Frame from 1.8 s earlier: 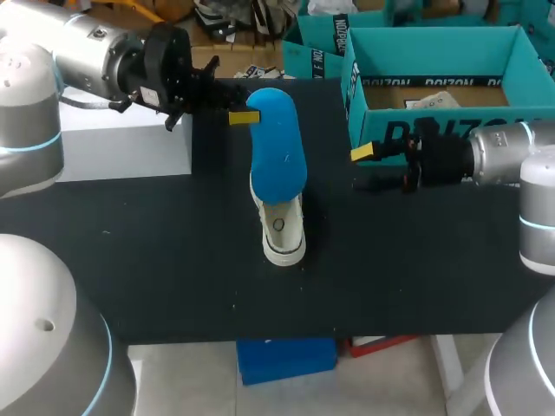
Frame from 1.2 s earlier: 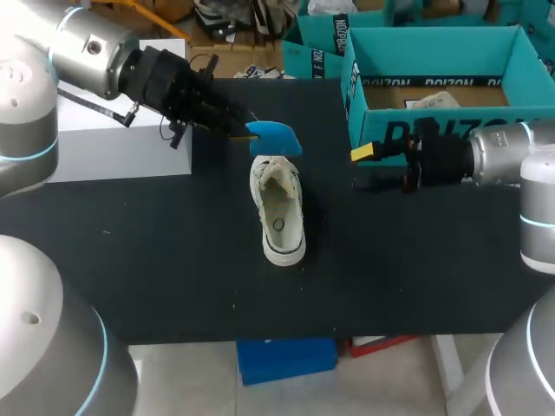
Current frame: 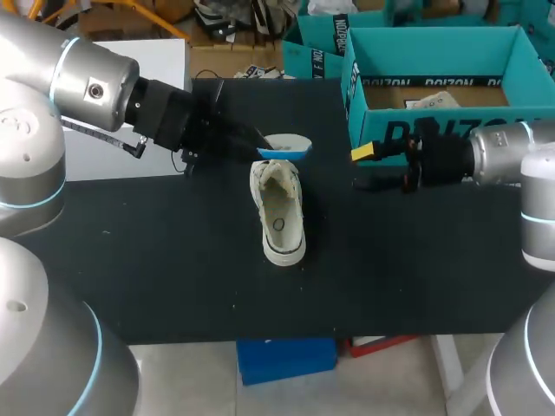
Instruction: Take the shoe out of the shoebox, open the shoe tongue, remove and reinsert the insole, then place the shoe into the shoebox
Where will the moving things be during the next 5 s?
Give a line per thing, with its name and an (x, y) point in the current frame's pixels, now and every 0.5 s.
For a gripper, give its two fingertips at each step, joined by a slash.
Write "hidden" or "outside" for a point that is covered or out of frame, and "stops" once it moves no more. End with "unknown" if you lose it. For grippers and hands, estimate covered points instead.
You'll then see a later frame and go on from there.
white and blue insole: (284, 147) (277, 174) (276, 184) (275, 194) (275, 192) (278, 185) stops
robot's left gripper: (274, 151)/(273, 155) (266, 203)/(265, 206) (263, 236)/(262, 239) (272, 250)/(271, 252) (272, 234)/(271, 236) (274, 225)/(273, 227) stops
robot's right gripper: (351, 157)/(351, 183) (350, 158)/(351, 183) (350, 158)/(351, 183) (351, 158)/(351, 183) (351, 158)/(351, 183) (350, 158)/(351, 183) (350, 158)/(351, 183) (340, 158)/(339, 183) (308, 158)/(310, 185) (286, 171)/(293, 195) (286, 164)/(292, 193)

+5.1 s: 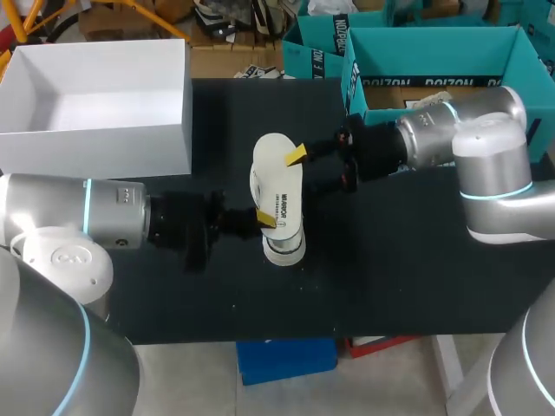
robot's left gripper: (274, 224)/(273, 226) (274, 224)/(273, 226) (274, 224)/(273, 226) (274, 224)/(273, 226) (274, 224)/(273, 226) (274, 224)/(273, 226) (271, 207)/(262, 226) (272, 165)/(244, 202) (292, 159)/(249, 190) (299, 167)/(248, 187) (301, 166)/(249, 180)
robot's right gripper: (285, 163)/(291, 192) (284, 163)/(290, 193) (278, 162)/(283, 195) (273, 164)/(278, 197) (277, 171)/(278, 182) (276, 179)/(276, 181) stops

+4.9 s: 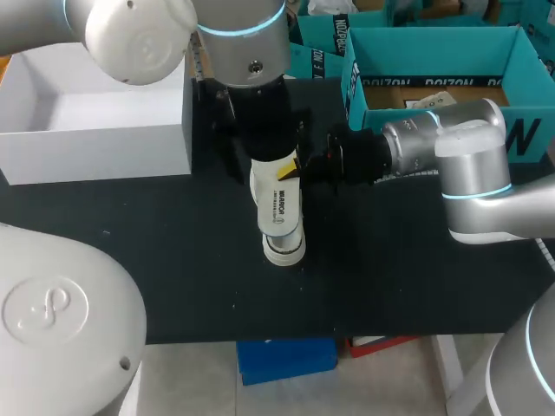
robot's left gripper: (300, 166)/(249, 181) (299, 158)/(249, 172) (292, 132)/(244, 144) (293, 117)/(247, 128) (291, 109)/(247, 120) (292, 109)/(249, 121) (297, 127)/(252, 139) (306, 147)/(257, 160) (310, 170)/(259, 183) (313, 168)/(263, 187) (283, 157)/(240, 187)

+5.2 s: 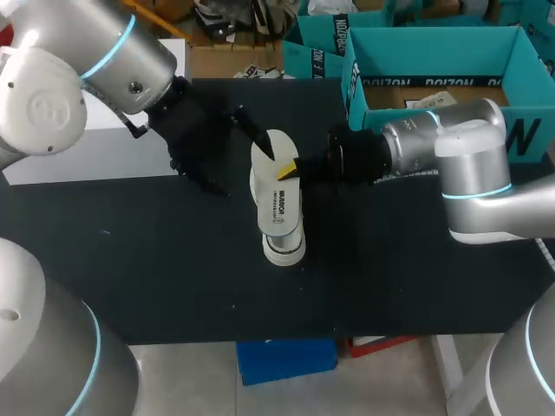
white and blue insole: (277, 182) (277, 182) (277, 182) (277, 182) (277, 182) (277, 182) (277, 182) (277, 182) (274, 187) (264, 211) (246, 242)
robot's left gripper: (273, 159)/(234, 191) (253, 161)/(227, 197) (247, 162)/(231, 201) (240, 177)/(229, 212) (228, 184)/(226, 217) (242, 172)/(242, 203) (262, 161)/(261, 184) (272, 162)/(271, 174) (273, 168)/(272, 170) (266, 192)/(265, 194) (248, 226)/(247, 228)
robot's right gripper: (275, 178)/(276, 180) (275, 178)/(276, 180) (275, 178)/(276, 180) (275, 178)/(276, 180) (275, 178)/(276, 180) (275, 178)/(276, 180) (275, 178)/(276, 180) (275, 178)/(276, 180) (275, 177)/(276, 181) (285, 168)/(292, 197) (306, 179)/(318, 214)

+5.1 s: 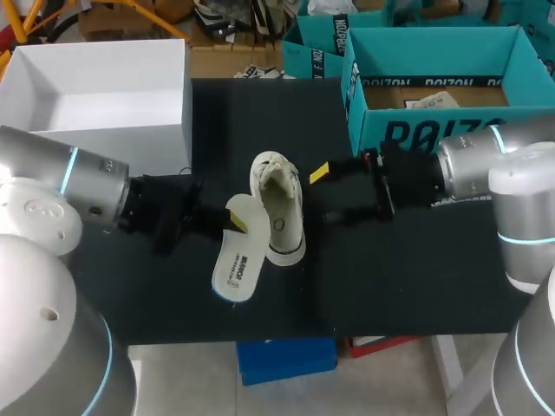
white and blue insole: (242, 248) (238, 257) (239, 265) (248, 263) (258, 258) (269, 246) (277, 235) (280, 228) (279, 230) (282, 231) (283, 226)
robot's left gripper: (245, 230)/(244, 232) (244, 239)/(243, 241) (246, 248)/(244, 250) (250, 252)/(248, 254) (264, 243)/(262, 245) (273, 235)/(271, 236) (282, 223)/(280, 225) (282, 213)/(281, 215) (292, 208)/(281, 218) (289, 217)/(274, 228) (282, 226)/(280, 227)
robot's right gripper: (310, 183)/(322, 217) (331, 198)/(345, 235) (347, 206)/(361, 244) (355, 207)/(370, 246) stops

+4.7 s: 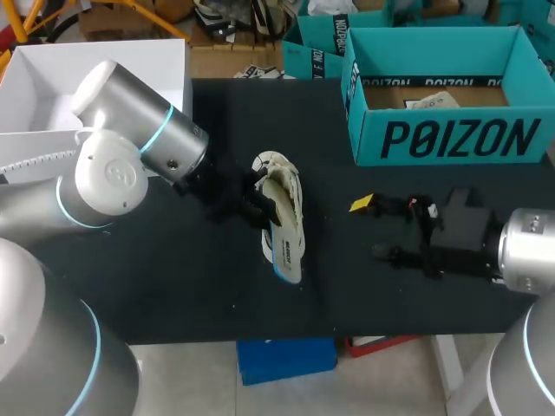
white and blue insole: (283, 231) (283, 223) (284, 215) (286, 223) (285, 224) (284, 223) (284, 224) (284, 224) (286, 223) (287, 221) (287, 218)
robot's left gripper: (283, 223)/(277, 228) (279, 225)/(277, 227) (279, 210)/(278, 211) (285, 221)/(284, 223) (282, 216)/(280, 218) (288, 209)/(277, 222) (294, 221)/(279, 235) (279, 226)/(268, 234) (280, 232)/(279, 233) (283, 229)/(281, 230) (280, 222)/(279, 223)

